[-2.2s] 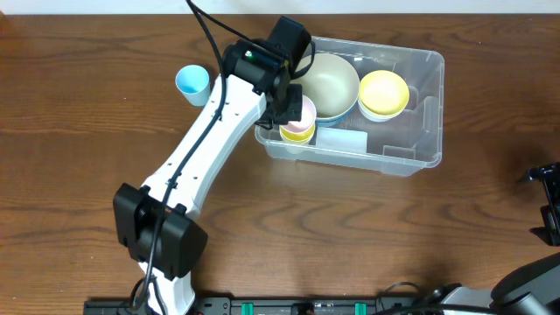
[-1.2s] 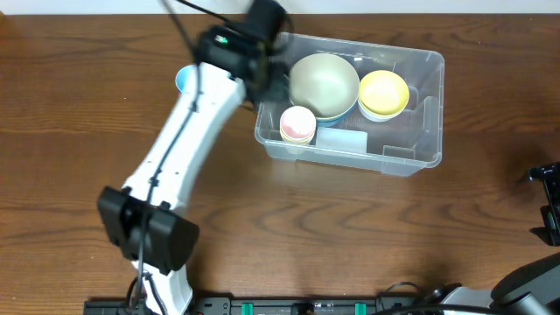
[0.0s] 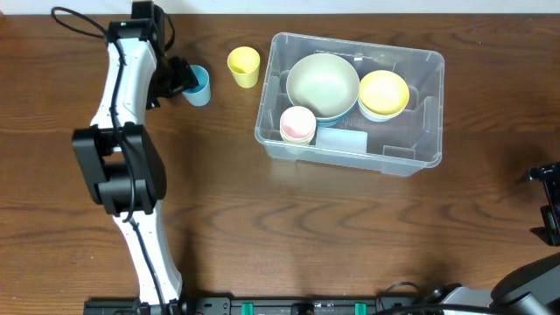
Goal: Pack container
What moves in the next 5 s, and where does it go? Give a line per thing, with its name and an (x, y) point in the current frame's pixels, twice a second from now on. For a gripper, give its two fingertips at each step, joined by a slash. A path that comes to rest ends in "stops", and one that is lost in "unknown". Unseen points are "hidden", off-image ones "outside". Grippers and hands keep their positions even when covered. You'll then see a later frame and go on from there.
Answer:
blue cup: (194, 85) (193, 93) (182, 46) (325, 97) (347, 124) (344, 126) (338, 134) (335, 138) (336, 140) stops
robot's left gripper: (160, 104)/(189, 90) (179, 103)/(180, 102) (169, 56)/(170, 56) (308, 97)/(309, 97) (331, 120)/(332, 120) (328, 117)/(329, 118) (322, 130)/(323, 130) (317, 136)/(318, 136) (320, 133)/(322, 133) (322, 135)/(324, 136) (322, 138)/(327, 139)

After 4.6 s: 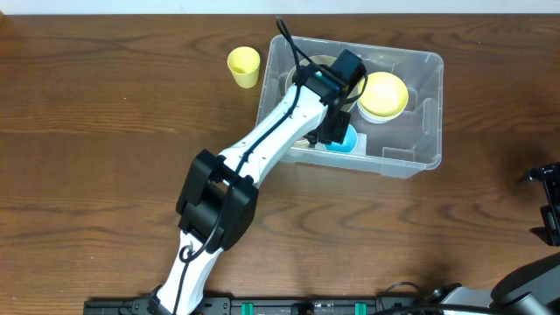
yellow cup: (244, 66) (244, 66) (244, 66) (244, 66) (244, 66) (244, 66) (244, 66) (244, 67) (244, 67) (239, 73) (234, 62)
robot's left gripper: (323, 137)/(325, 138) (321, 138)/(329, 140) (322, 131)/(337, 135) (322, 103)/(358, 112) (166, 28)/(213, 14) (181, 70)/(218, 57) (196, 72)/(231, 60) (205, 79)/(239, 68) (207, 84)/(241, 73) (225, 80)/(226, 80) (220, 64)/(220, 64)

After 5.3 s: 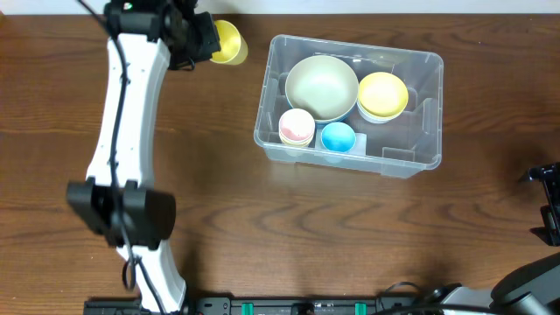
yellow cup: (226, 43) (305, 94) (347, 127) (344, 128) (341, 130) (339, 134) stops
robot's left gripper: (208, 50)/(209, 50) (287, 93)/(288, 93) (330, 121)/(331, 121) (329, 114)/(330, 115) (325, 120)/(327, 120) (323, 123)/(327, 125) (313, 118)/(330, 123) (201, 112)/(246, 118) (168, 129)/(230, 137) (174, 132)/(235, 148) (172, 135)/(227, 154)

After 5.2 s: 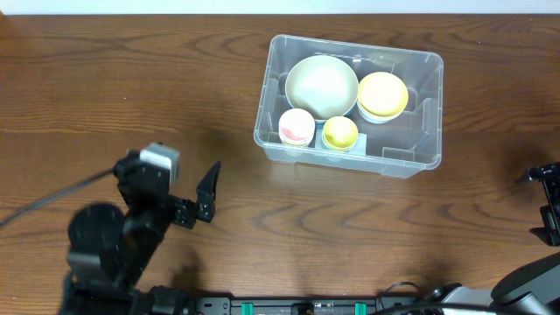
robot's left gripper: (164, 144)/(218, 162) (163, 162)/(215, 179) (157, 164)/(211, 181) (167, 166)/(216, 180) (170, 172)/(216, 184) stops
robot's right gripper: (519, 182)/(532, 228) (518, 182)/(532, 228) (518, 182)/(532, 228) (518, 182)/(532, 228) (518, 182)/(532, 228) (518, 182)/(532, 228) (518, 182)/(532, 228) (517, 179)/(532, 225) (458, 153)/(494, 186) (460, 164)/(506, 179) (414, 165)/(461, 157)

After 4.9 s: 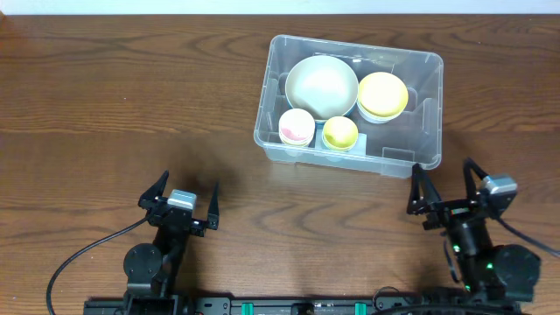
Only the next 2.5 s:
robot's right gripper: (416, 164)/(463, 158) (400, 175)/(449, 164) (397, 178)/(444, 169) stops

